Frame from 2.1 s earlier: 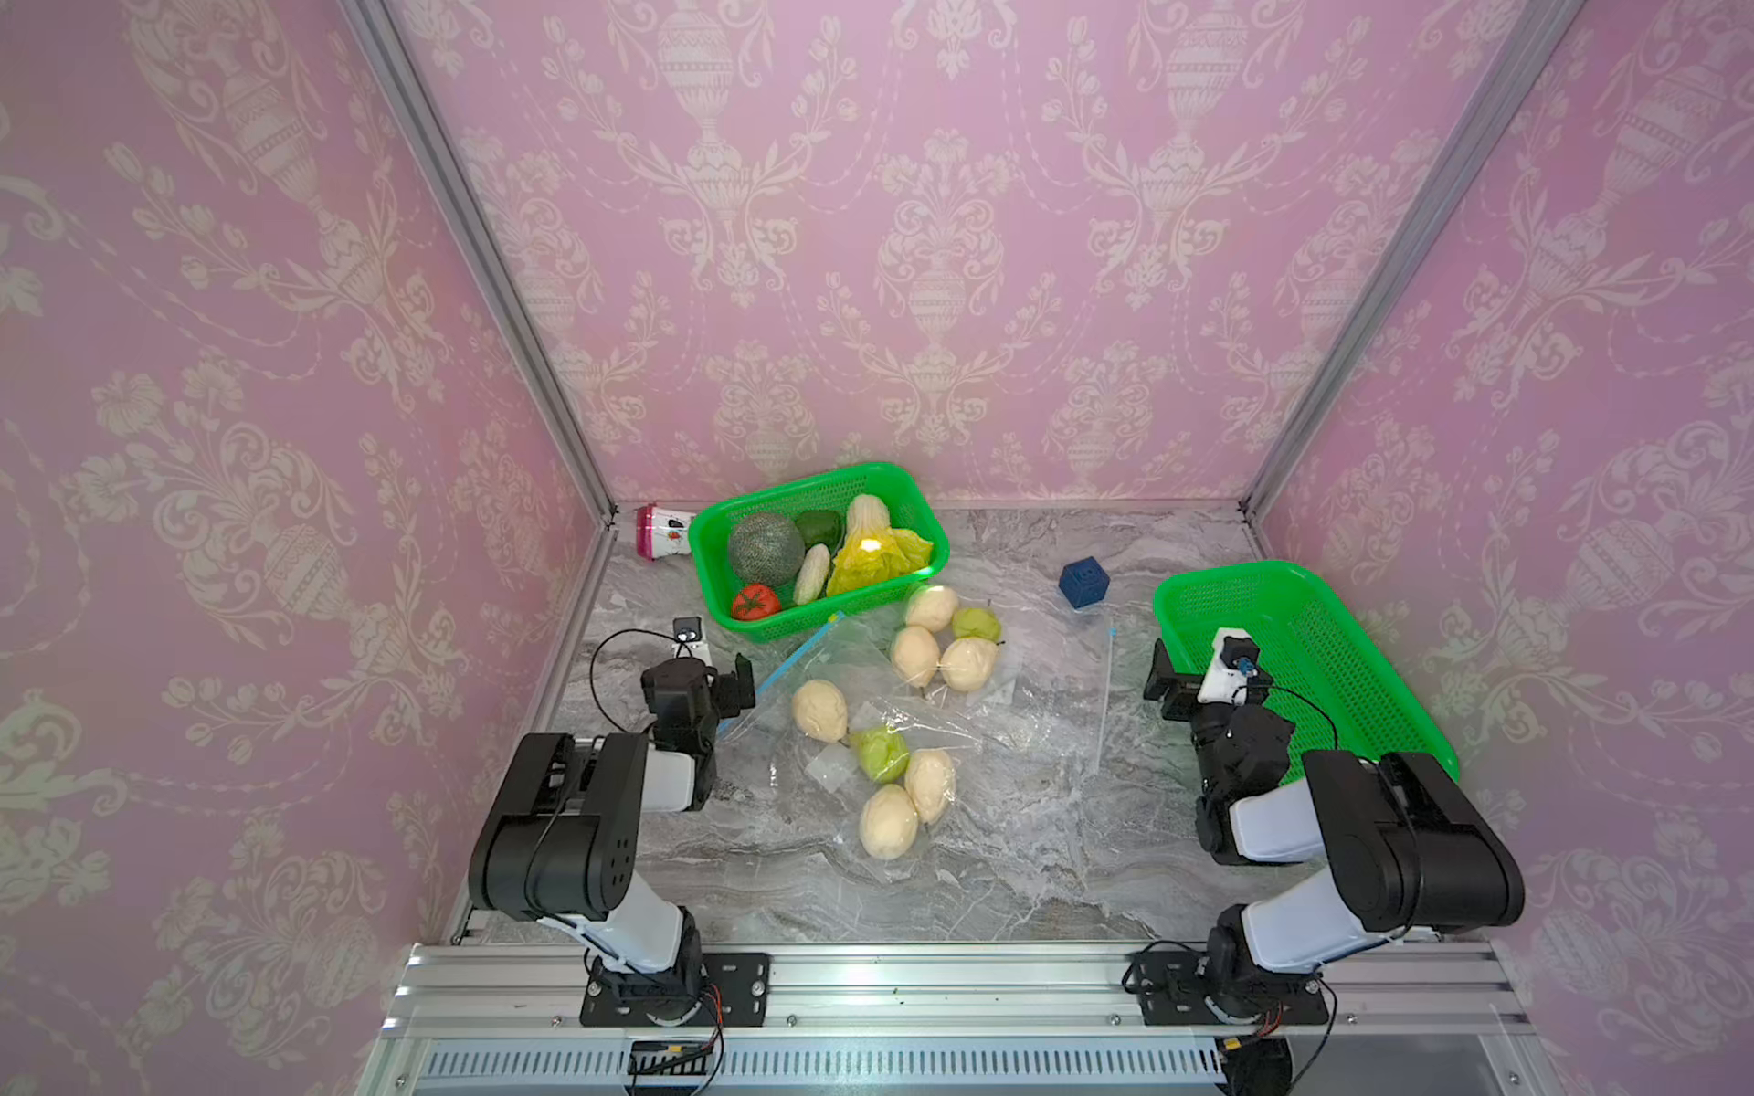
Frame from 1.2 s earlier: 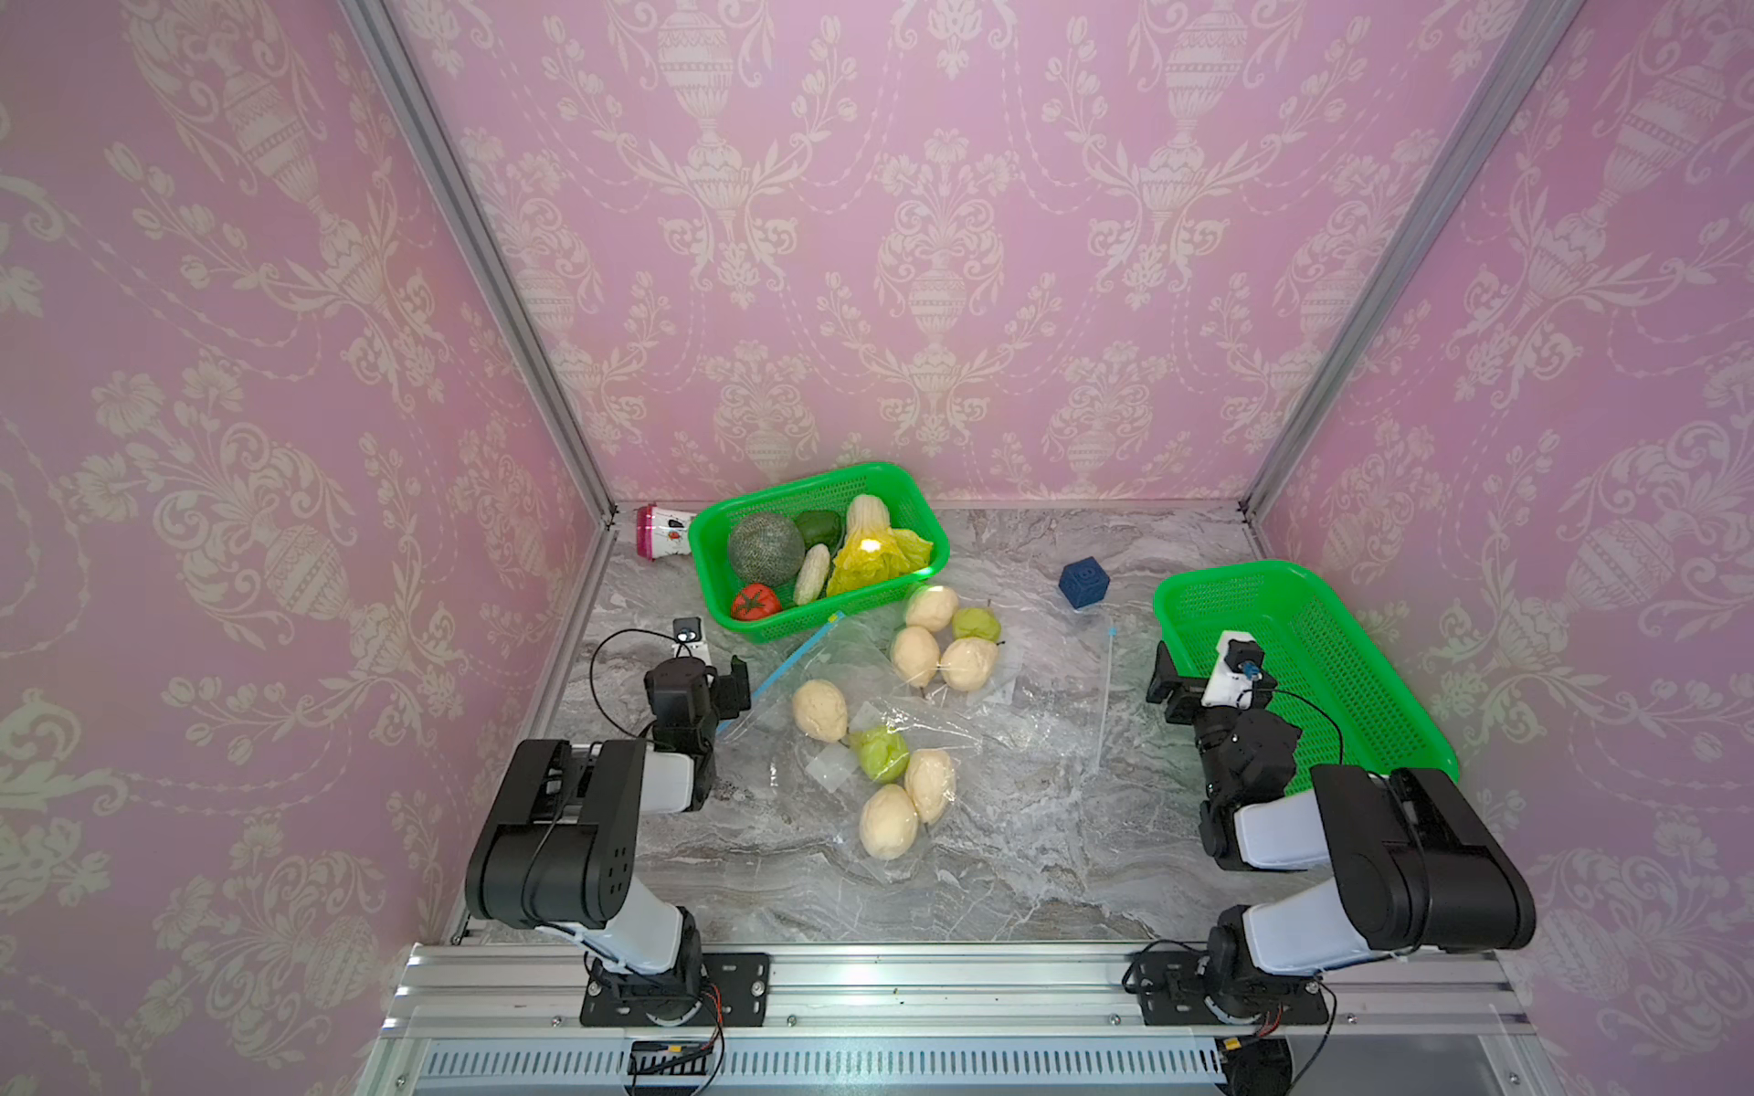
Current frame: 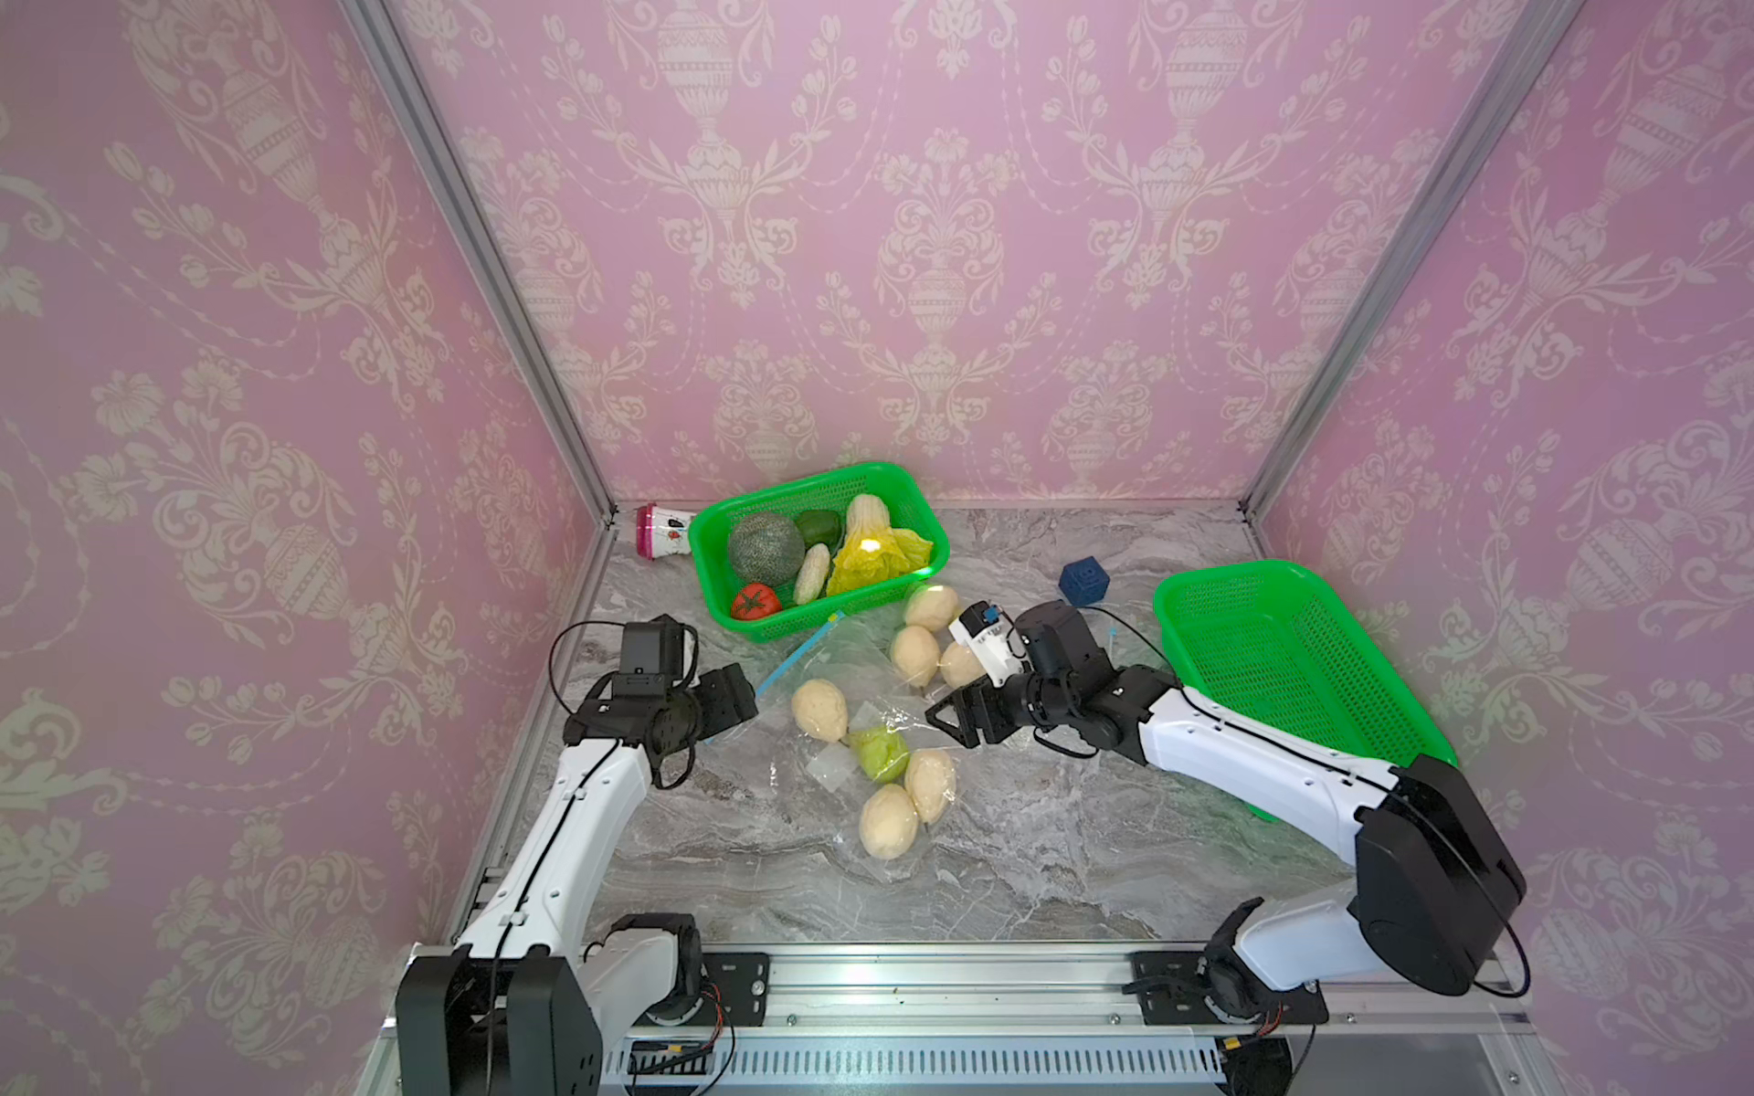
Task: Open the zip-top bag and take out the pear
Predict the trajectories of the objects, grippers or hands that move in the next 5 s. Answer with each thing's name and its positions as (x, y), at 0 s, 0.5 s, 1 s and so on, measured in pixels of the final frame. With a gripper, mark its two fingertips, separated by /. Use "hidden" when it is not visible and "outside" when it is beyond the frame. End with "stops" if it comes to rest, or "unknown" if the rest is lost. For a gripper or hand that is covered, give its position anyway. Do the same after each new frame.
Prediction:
clear zip-top bag with blue zipper: (852, 743) (852, 743) (852, 743) (851, 743) (850, 743) (852, 745) (859, 748) (863, 748) (869, 715) (899, 641) (915, 655)
green pear: (880, 753) (880, 753) (880, 753) (880, 753) (880, 753) (882, 751) (887, 753) (888, 753) (904, 732) (910, 671) (935, 685)
left gripper: (745, 674)/(757, 704) (752, 676)/(762, 707) (761, 664)/(773, 699) (774, 644)/(787, 680) (787, 623)/(800, 661) (794, 624)/(805, 662) (797, 641)/(808, 675) (800, 677)/(803, 685) (814, 625)/(817, 630) (877, 567)/(877, 575) (887, 581)/(887, 589)
right gripper: (926, 715)/(968, 745) (917, 721)/(939, 738) (917, 732)/(927, 740) (915, 733)/(924, 741) (913, 734)/(921, 742) (926, 734)/(934, 743) (936, 737)/(944, 745) (940, 734)/(948, 743) (954, 699)/(976, 726) (1020, 600)/(992, 647) (1025, 596)/(1006, 654)

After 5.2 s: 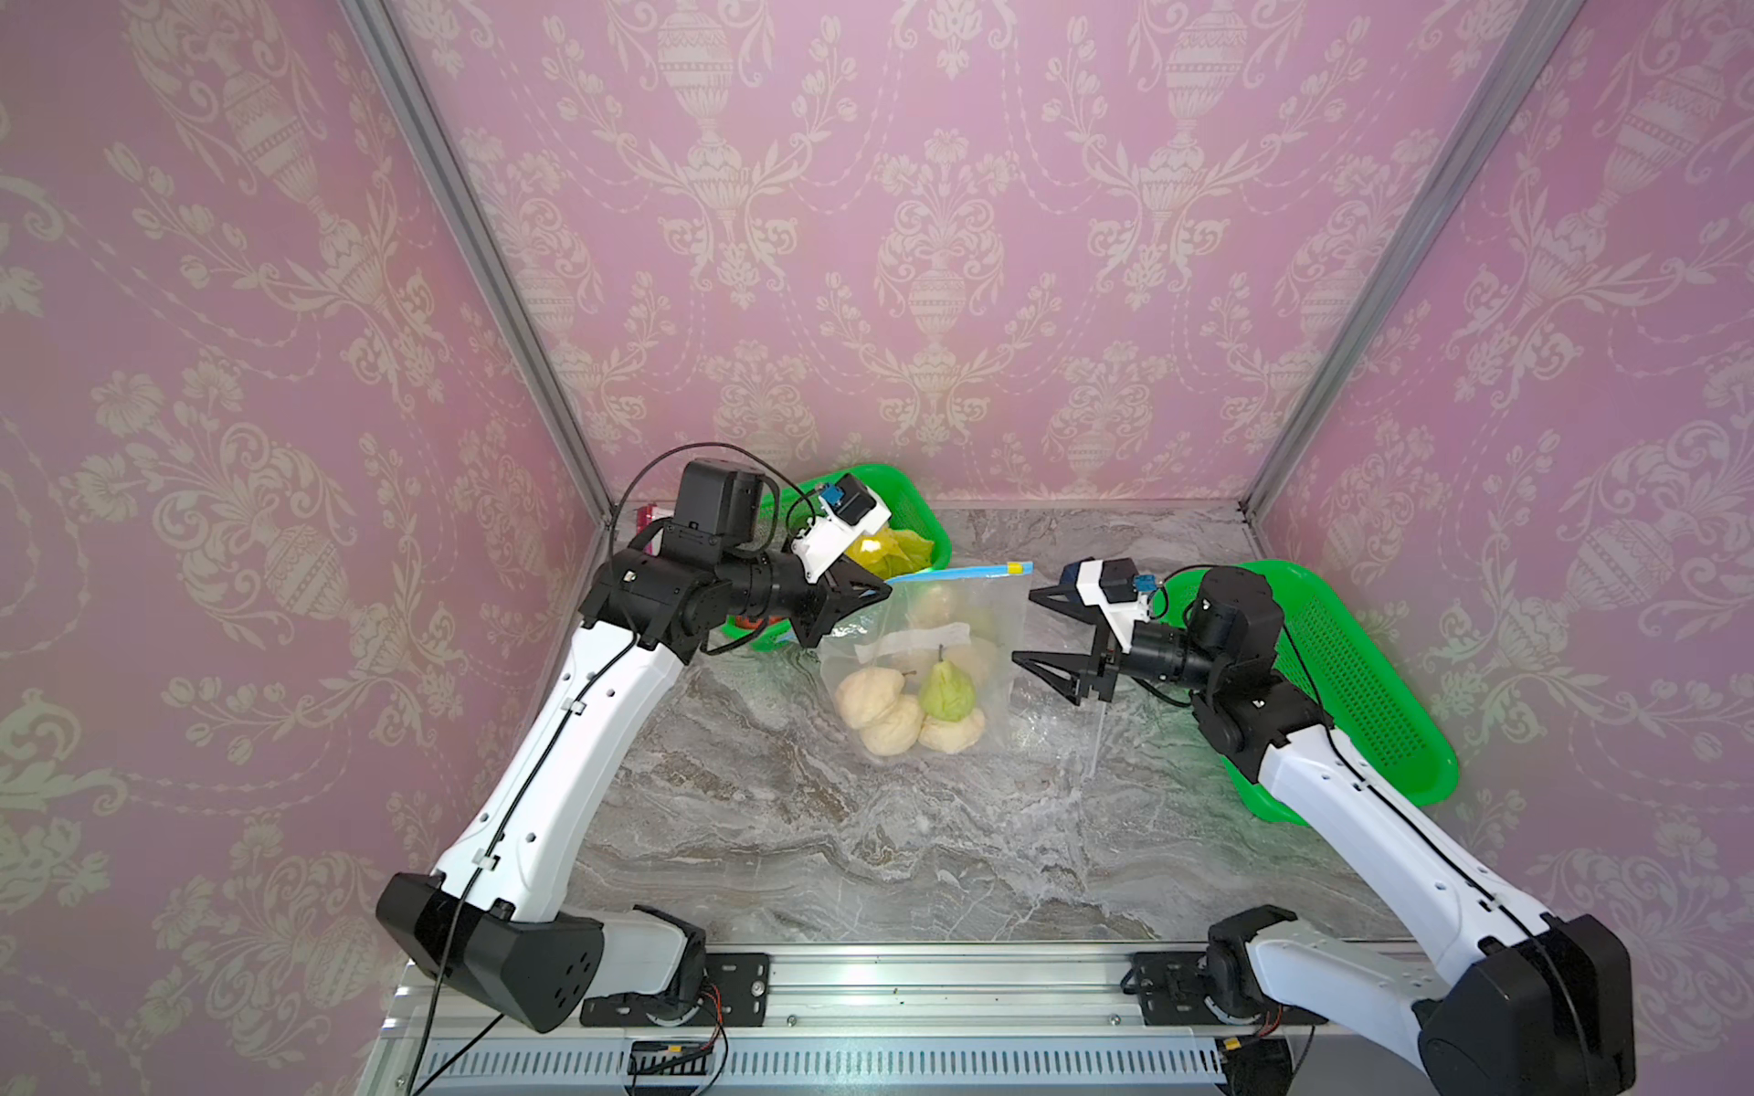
clear zip-top bag with blue zipper: (921, 660) (913, 680) (913, 682) (913, 682) (913, 682) (913, 682) (913, 682) (913, 682) (917, 679) (939, 663) (960, 647)
green pear: (946, 690) (930, 702) (926, 704) (926, 704) (926, 704) (926, 704) (926, 704) (926, 704) (933, 701) (966, 685) (999, 669)
left gripper: (891, 586)/(891, 595) (903, 618)/(903, 627) (902, 627)/(902, 636) (909, 604)/(915, 629) (945, 589)/(951, 627) (1002, 604)/(1000, 634) (1020, 614)/(1020, 633) (1020, 617)/(1020, 630) (1019, 611)/(1019, 619) (1014, 570)/(1014, 578) (1009, 529)/(1009, 537)
right gripper: (1028, 595)/(1011, 658) (1021, 643)/(1000, 686) (995, 640)/(988, 668) (978, 637)/(974, 652) (977, 636)/(975, 644) (978, 639)/(973, 648) (978, 641)/(973, 649) (1003, 627)/(990, 649) (1026, 613)/(1006, 646) (1044, 593)/(1020, 626) (1062, 574)/(1033, 607)

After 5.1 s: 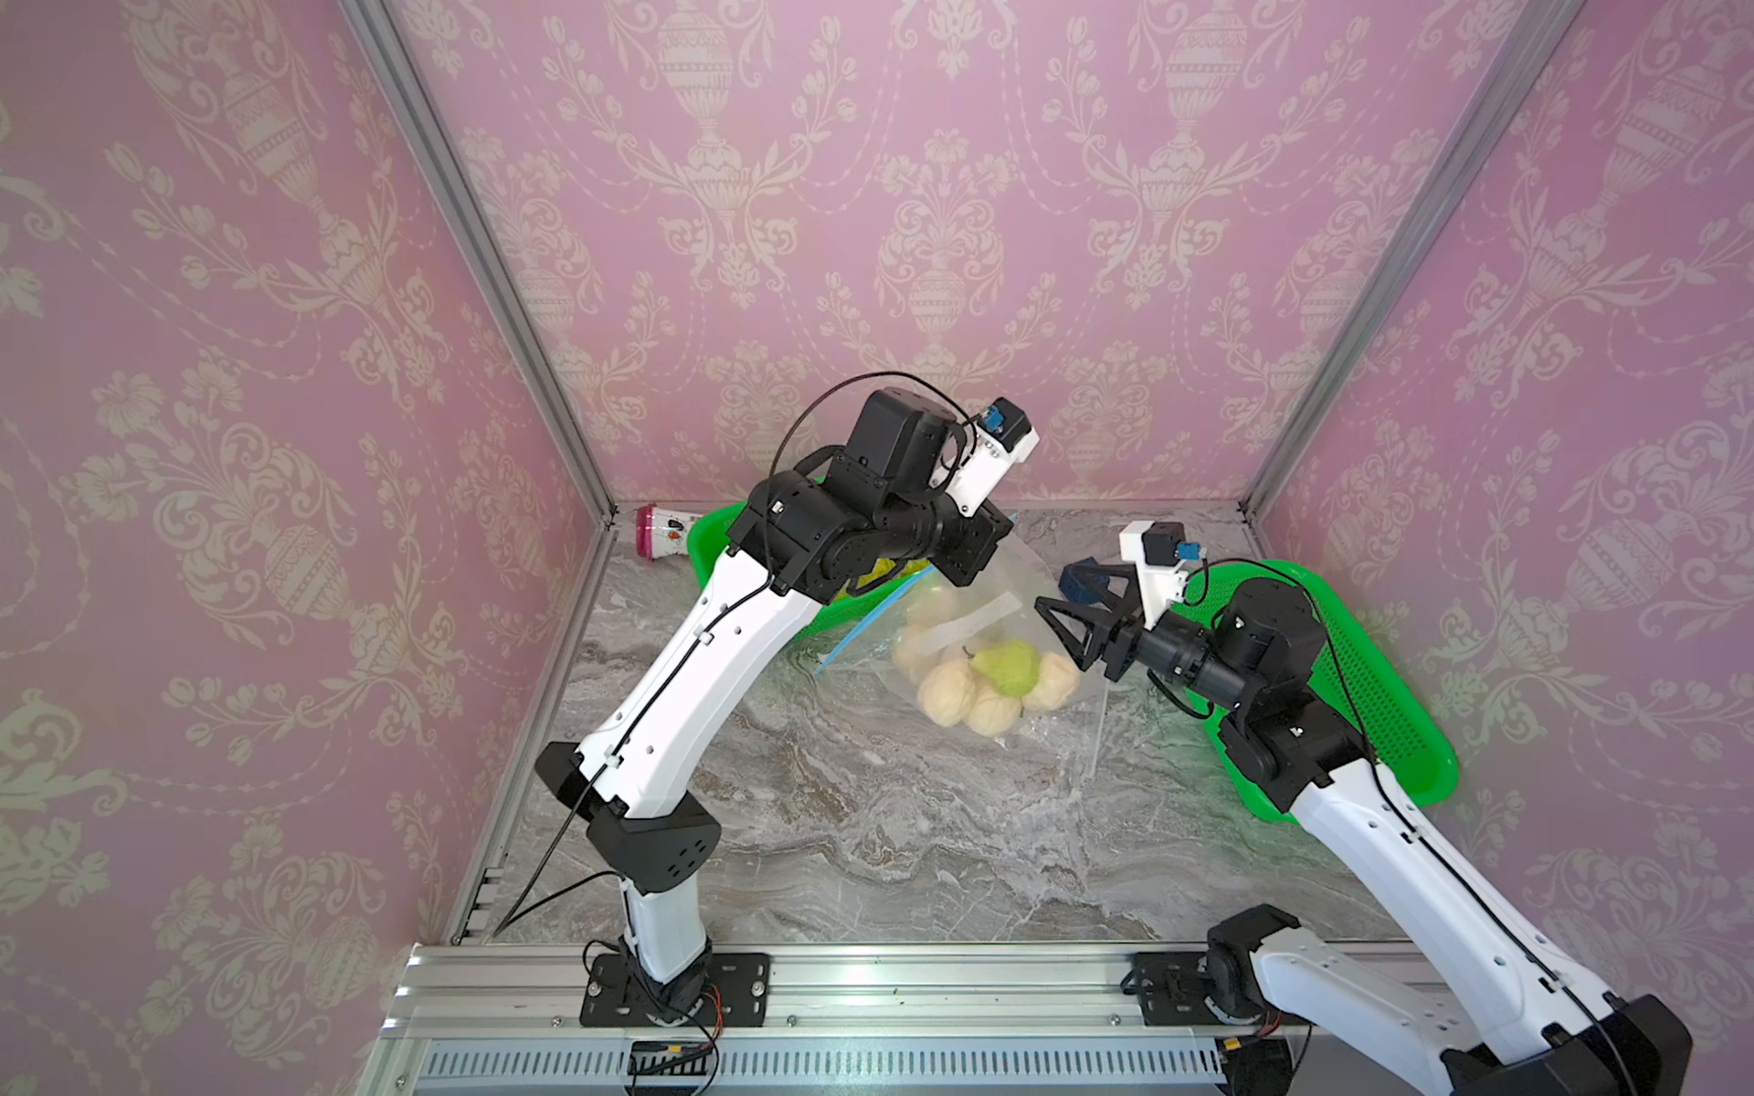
clear zip-top bag with blue zipper: (965, 644) (949, 650) (932, 656) (946, 674) (981, 674) (995, 674) (1002, 676) (1007, 686) (1017, 699) (1026, 719) (1024, 722)
green pear: (1006, 666) (976, 660) (946, 653) (953, 676) (983, 683) (991, 687) (992, 688) (996, 692) stops
left gripper: (1009, 521)/(1009, 529) (999, 536)/(996, 544) (989, 550)/(984, 559) (1012, 569)/(1006, 578) (1054, 563)/(1050, 575) (1037, 544)/(1036, 557) (1005, 588)/(1007, 602) (1041, 629)/(1044, 640) (1052, 625)/(1057, 638) (1063, 596)/(1067, 612) (1070, 585)/(1074, 618)
right gripper: (1066, 570)/(1036, 603) (1018, 582)/(996, 605) (969, 595)/(956, 608) (975, 597)/(967, 605) (1021, 618)/(1013, 626) (1043, 626)/(1034, 634) (1054, 606)/(1045, 614) (1057, 604)/(1049, 610) (1071, 630)/(1065, 637) (1074, 662)/(1069, 670) (1062, 672)/(1056, 682)

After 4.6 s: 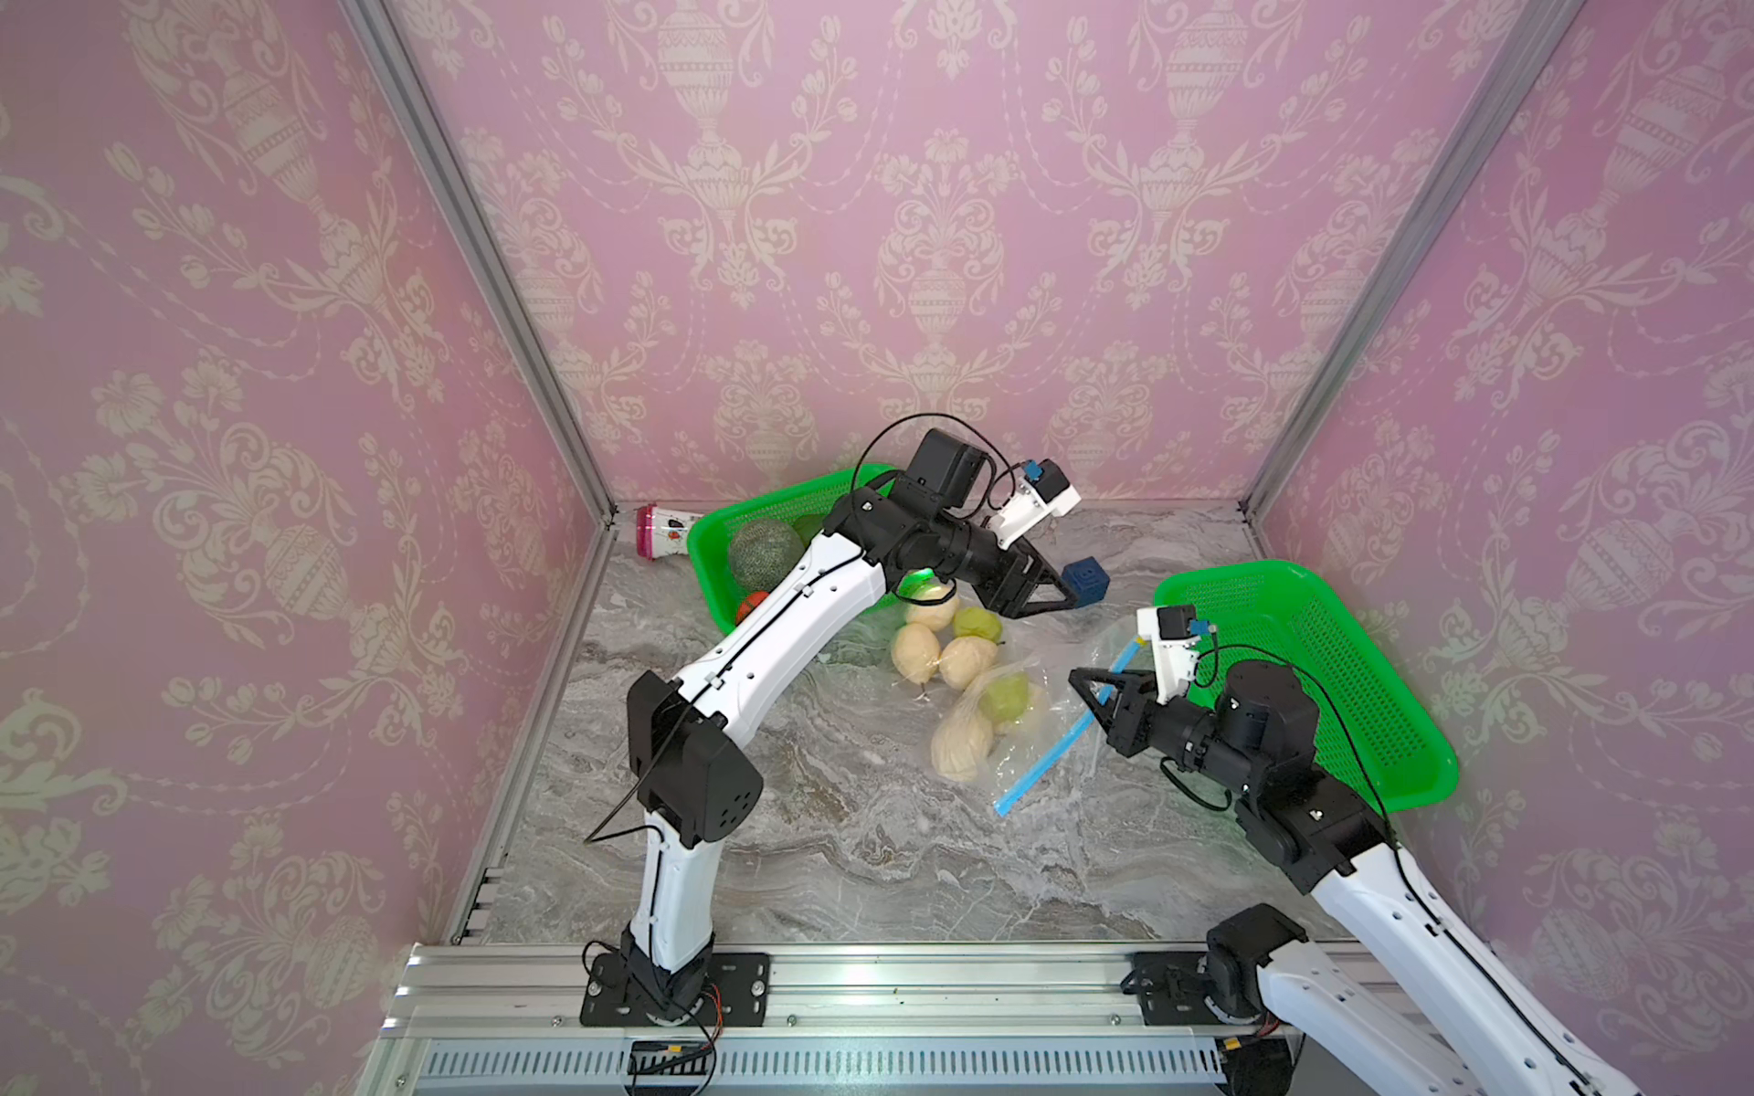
clear zip-top bag with blue zipper: (1028, 723) (1023, 721) (1022, 721) (1022, 723) (1021, 712) (1052, 671) (1036, 674) (1021, 681) (1006, 688) stops
green pear: (1006, 696) (1004, 696) (1003, 696) (1003, 696) (1005, 685) (1042, 621) (960, 659) (956, 690) (951, 704) (937, 710) (935, 710)
left gripper: (1066, 589)/(1069, 606) (1071, 585)/(1076, 622) (1089, 603)/(1088, 644) (1107, 626)/(1102, 649) (1107, 622)/(1104, 630) (1105, 537)/(1104, 546) (1069, 538)/(1067, 549) (983, 596)/(980, 607) (954, 600)/(968, 625) (907, 578)/(940, 614) (948, 600)/(954, 619)
right gripper: (1074, 669)/(1069, 677) (1058, 673)/(1053, 684) (1053, 676)/(1047, 687) (1050, 679)/(1045, 690) (1051, 675)/(1043, 686) (1064, 596)/(1051, 612) (1064, 592)/(1055, 604) (1040, 625)/(1032, 634) (1025, 638)/(1020, 647) stops

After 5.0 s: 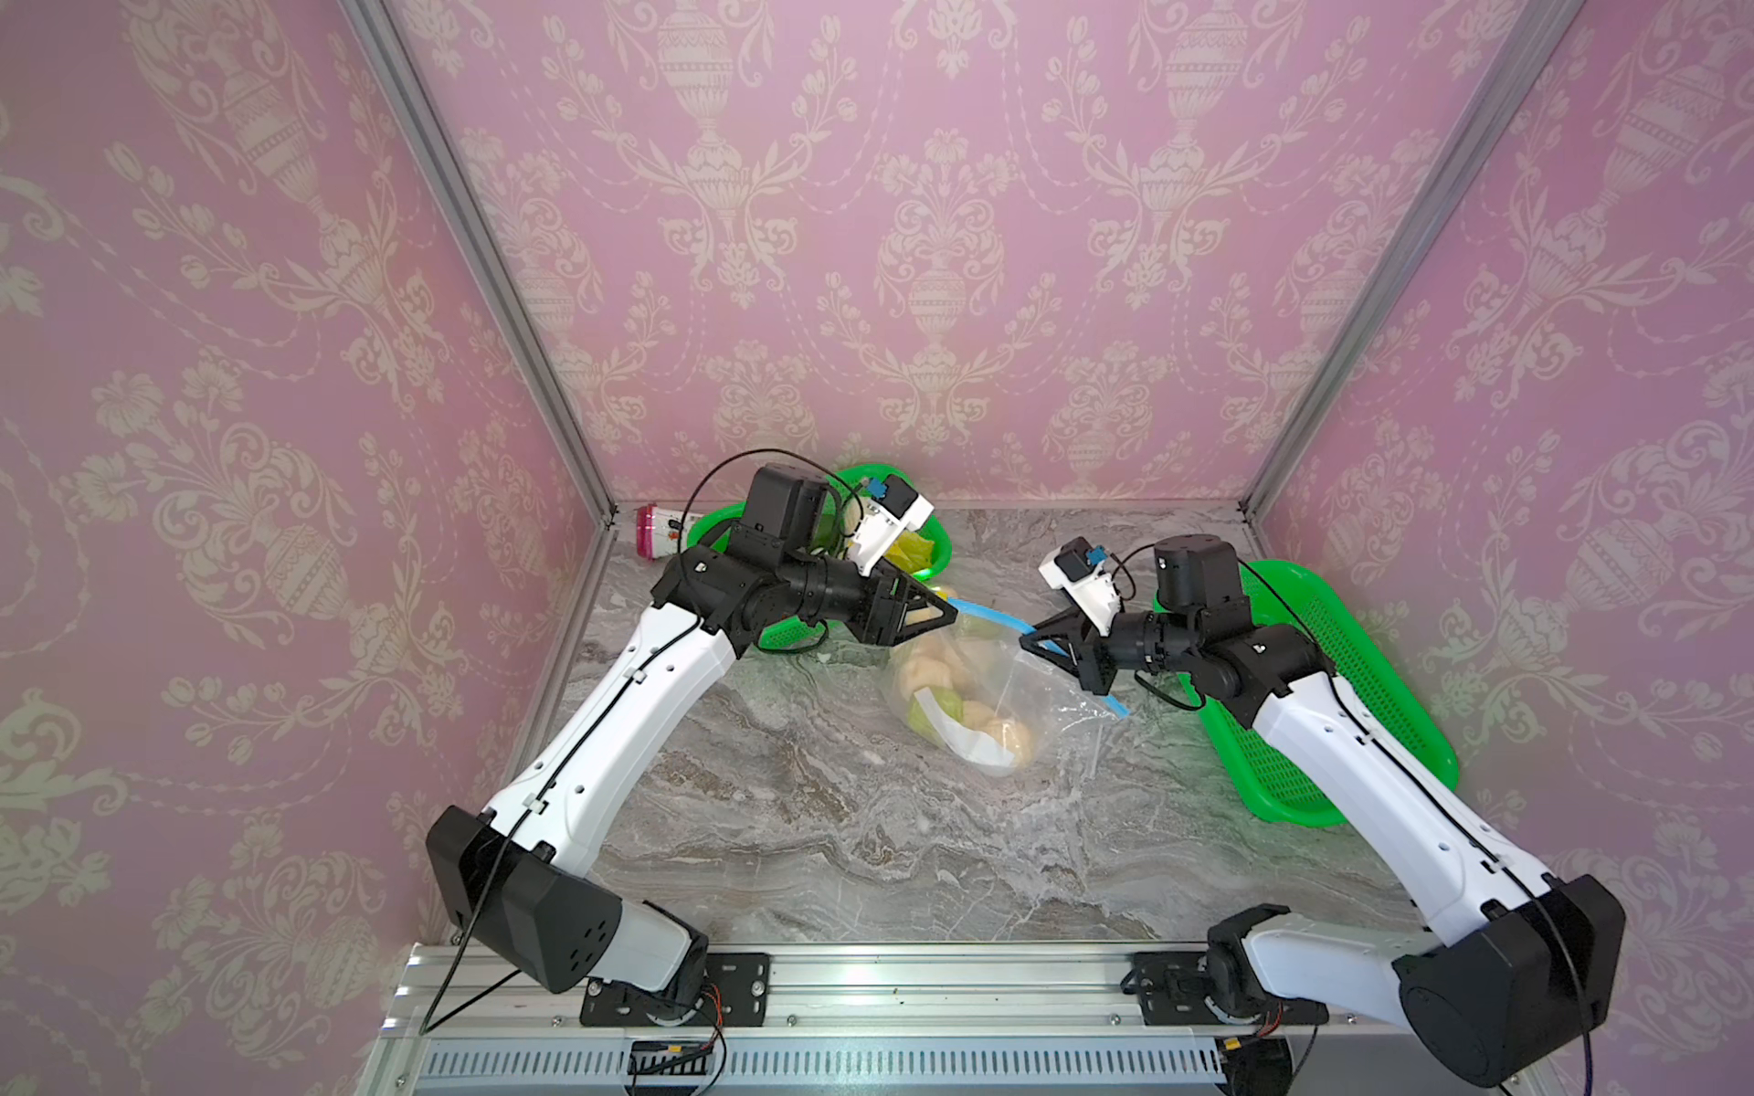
clear zip-top bag with blue zipper: (1000, 685) (1000, 685) (1003, 688) (1006, 688) (1006, 688) (1005, 687) (1000, 683) (956, 655) (949, 658) (962, 665) (965, 666)
green pear: (935, 710) (935, 712) (929, 726) (932, 729) (932, 729) (931, 727) (927, 722) (901, 705) stops
left gripper: (948, 600)/(954, 619) (943, 616)/(943, 625) (946, 614)/(946, 622) (948, 611)/(948, 619) (948, 611)/(948, 619) (948, 607)/(948, 615) (944, 595)/(944, 603) (876, 557)/(876, 565) (868, 565)/(868, 574) (891, 578)/(891, 587) (896, 581)/(896, 589)
right gripper: (1025, 633)/(1020, 644) (1028, 619)/(1014, 647) (984, 567)/(973, 608) (948, 578)/(946, 603) (943, 583)/(942, 599) (952, 589)/(951, 599) (987, 596)/(984, 604) (1065, 610)/(1061, 620) (1088, 596)/(1064, 631) (999, 581)/(990, 603) (973, 590)/(968, 601)

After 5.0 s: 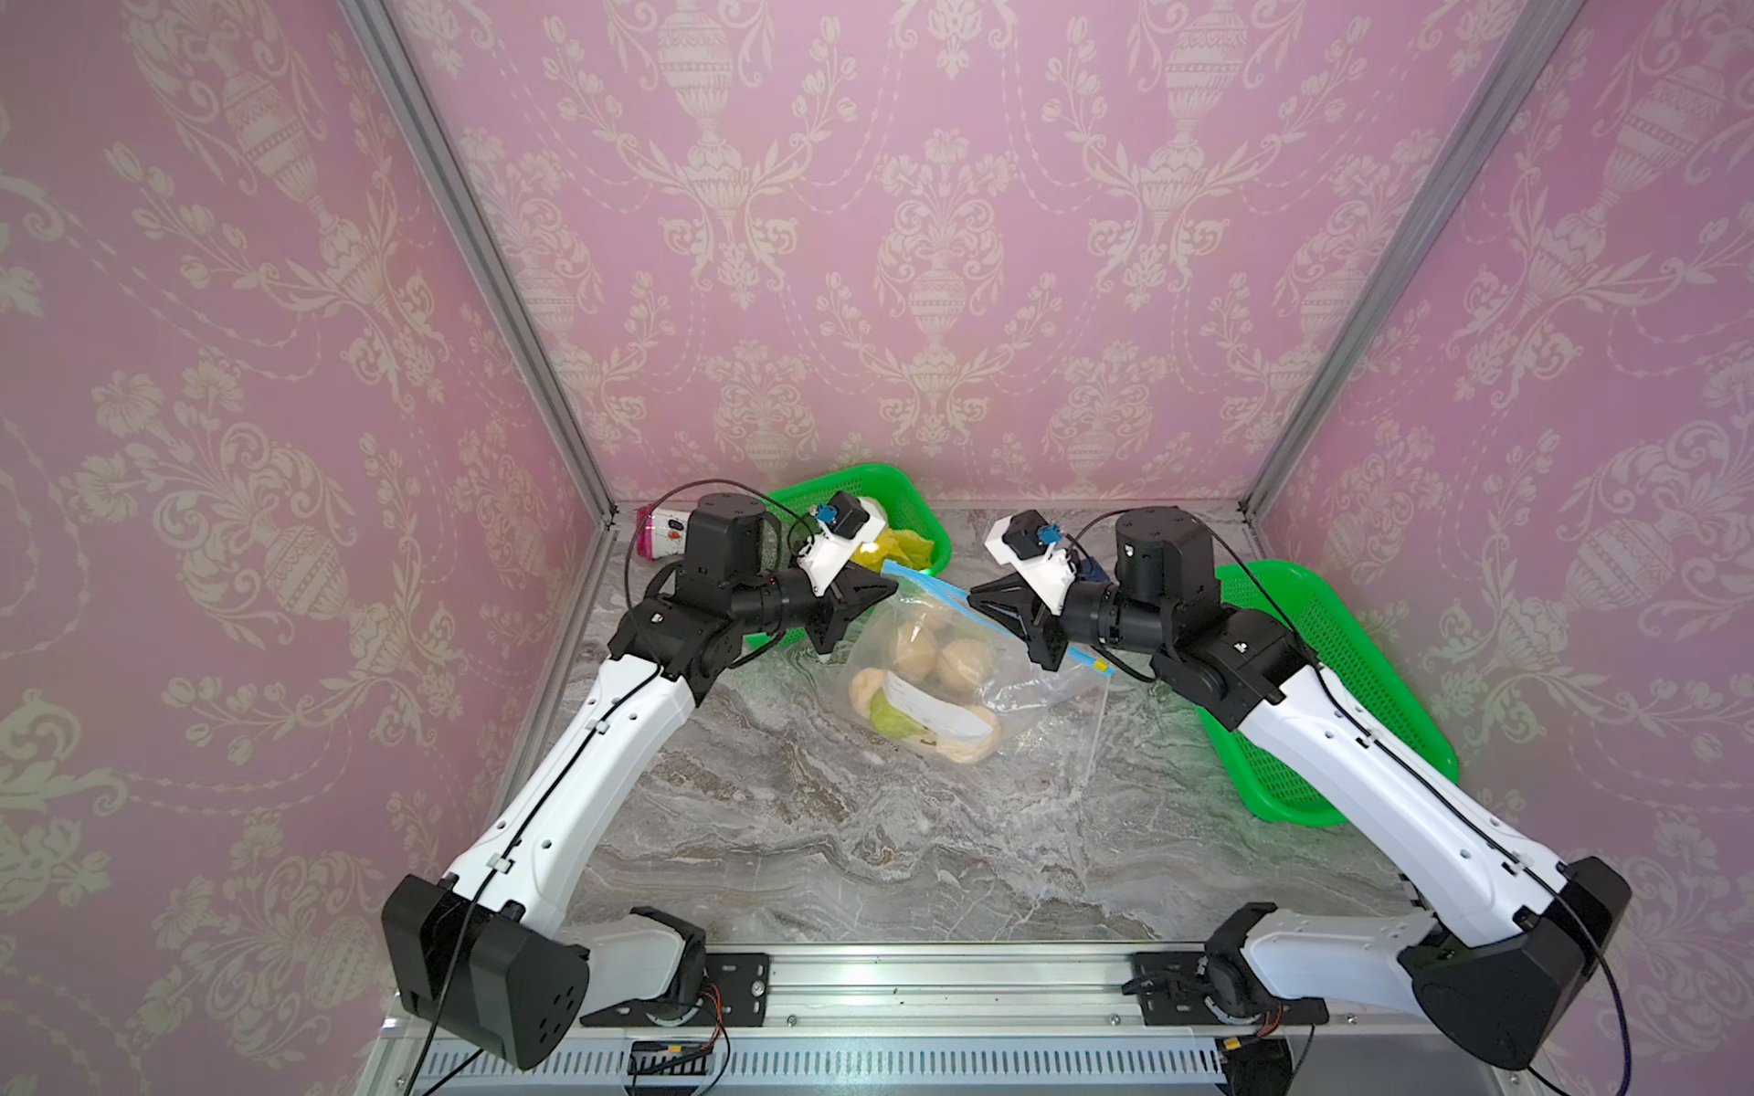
clear zip-top bag with blue zipper: (965, 666) (964, 669) (962, 674) (959, 675) (966, 660) (995, 669) (1003, 674) (1003, 674) (1007, 680) (956, 720) (931, 740)
green pear: (896, 712) (894, 714) (892, 717) (892, 715) (909, 692) (942, 689) (951, 692) (951, 693) (955, 695) (926, 738) (911, 766)
left gripper: (896, 581)/(896, 589) (900, 584)/(900, 592) (905, 587)/(905, 596) (914, 580)/(914, 589) (973, 549)/(973, 557) (998, 550)/(998, 560) (946, 617)/(944, 632) (898, 679)/(896, 696) (903, 680)/(903, 692) (876, 649)/(874, 674) (848, 663)/(845, 691)
right gripper: (973, 589)/(968, 600) (965, 603)/(955, 630) (953, 618)/(937, 668) (953, 639)/(933, 684) (1000, 634)/(989, 650) (1060, 662)/(1054, 673) (1067, 670)/(1062, 679) (1061, 664)/(1055, 672) (1067, 663)/(1061, 671) (1019, 675)/(1013, 683) (998, 686)/(993, 694)

